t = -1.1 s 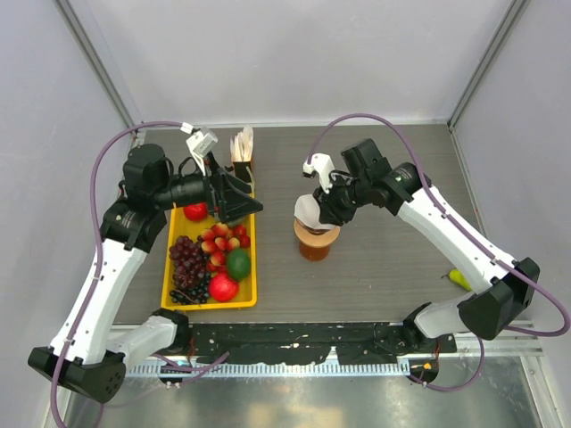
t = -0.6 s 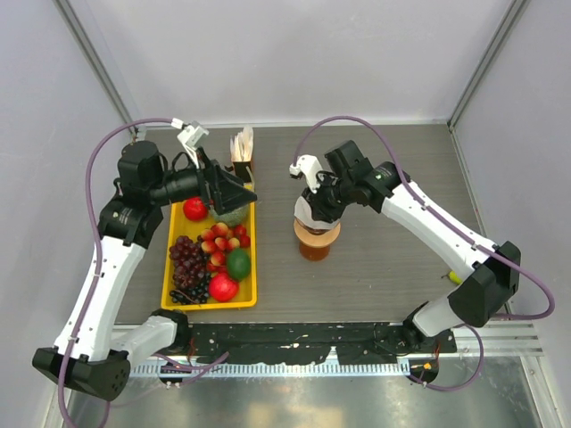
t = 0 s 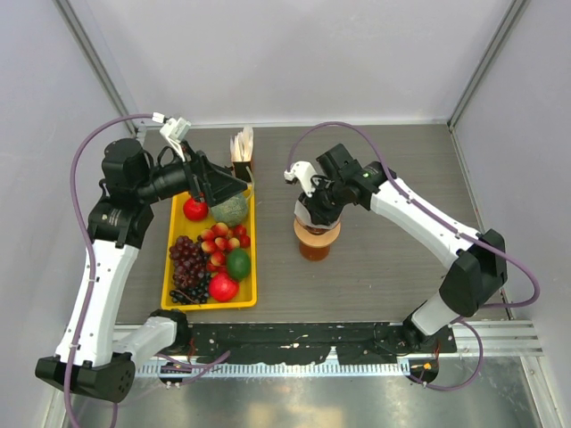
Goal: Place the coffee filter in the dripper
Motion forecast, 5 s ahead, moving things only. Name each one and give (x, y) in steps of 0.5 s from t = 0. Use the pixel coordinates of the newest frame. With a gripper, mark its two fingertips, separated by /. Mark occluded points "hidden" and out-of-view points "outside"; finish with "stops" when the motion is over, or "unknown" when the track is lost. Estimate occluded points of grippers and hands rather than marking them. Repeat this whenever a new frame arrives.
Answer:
robot's right gripper: (314, 223)/(316, 219) (313, 226)/(315, 222) (312, 226)/(314, 222) (311, 228)/(313, 223) (312, 225)/(315, 219) (312, 212)/(315, 205) (323, 192)/(327, 185) (324, 192)/(328, 186) (324, 195)/(327, 191) (324, 198)/(325, 197) (319, 198)/(326, 186)

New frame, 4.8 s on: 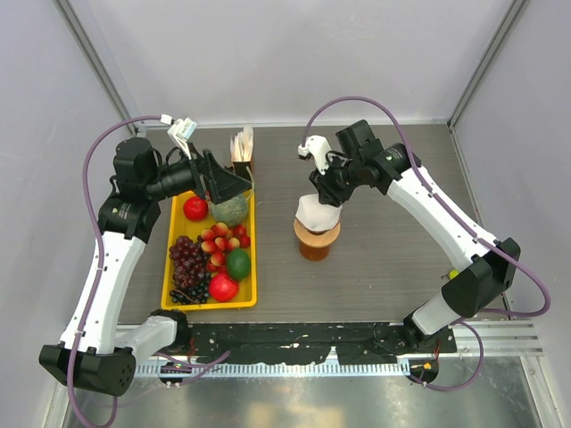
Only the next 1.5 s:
robot's left gripper: (234, 175)/(250, 183) (231, 179)/(249, 188) (206, 171)/(232, 181) (183, 207)/(213, 216)
robot's right gripper: (322, 201)/(326, 193) (314, 192)/(331, 167) (359, 159)/(387, 141) (376, 209)/(404, 199)

